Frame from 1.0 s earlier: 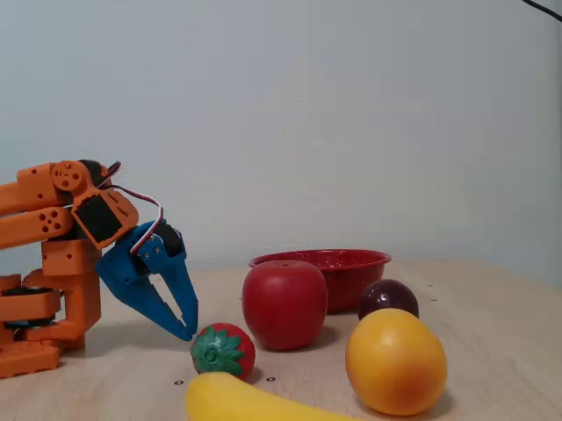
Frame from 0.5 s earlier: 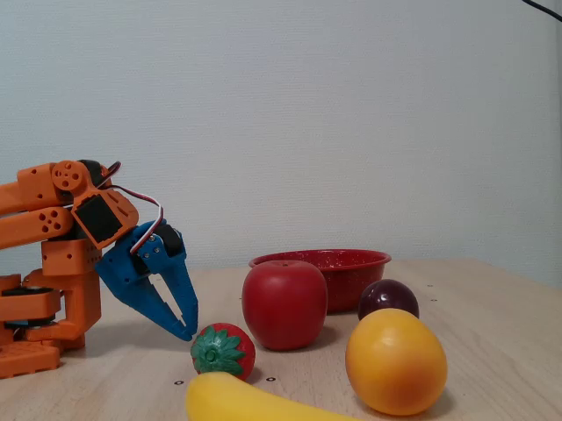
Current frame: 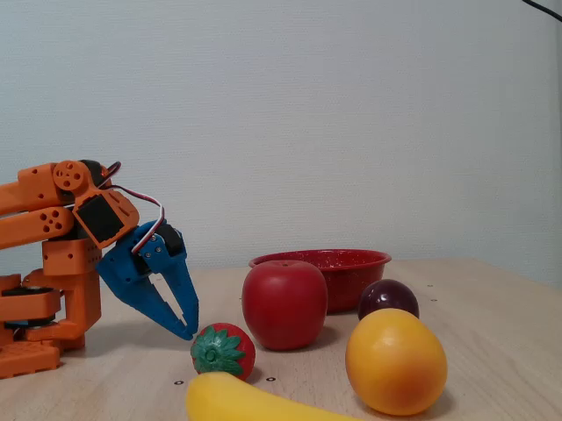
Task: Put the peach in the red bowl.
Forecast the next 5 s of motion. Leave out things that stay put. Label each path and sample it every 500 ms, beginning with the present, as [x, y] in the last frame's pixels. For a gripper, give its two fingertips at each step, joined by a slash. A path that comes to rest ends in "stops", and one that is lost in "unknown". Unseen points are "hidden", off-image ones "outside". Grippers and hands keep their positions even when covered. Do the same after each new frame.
yellow-orange peach: [396, 361] [396, 361] [396, 361] [396, 361] [396, 361] [397, 361] [398, 361] [399, 361] [398, 361] [396, 361] [388, 231]
blue robot gripper: [190, 339]/[195, 333] [187, 318]/[192, 312] [226, 230]/[233, 223] [307, 262]/[335, 248] [306, 324]/[431, 276] [314, 358]/[461, 301] [326, 386]/[475, 325] [336, 408]/[486, 344] [341, 406]/[487, 343] [348, 400]/[467, 361] [345, 273]/[449, 231]

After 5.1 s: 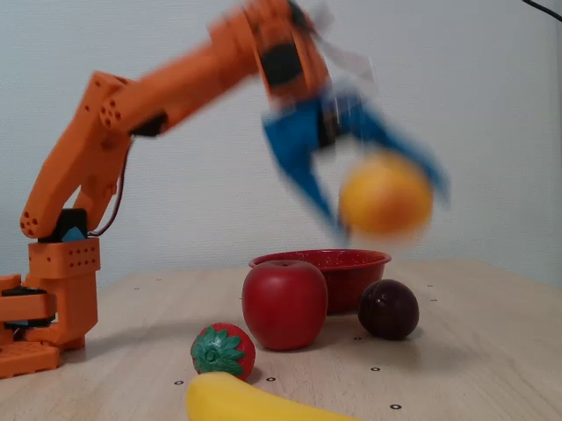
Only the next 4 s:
yellow-orange peach: [385, 198] [318, 79] [292, 233] [306, 248] [321, 263] [335, 278] [341, 279] stops
blue robot gripper: [344, 241]/[446, 197] [305, 115]/[353, 60] [263, 250]/[326, 239] [254, 221]/[297, 210] [244, 192]/[268, 182] [234, 163]/[239, 153] [203, 296]/[209, 288] [202, 328]/[207, 320] [202, 328]/[207, 320]

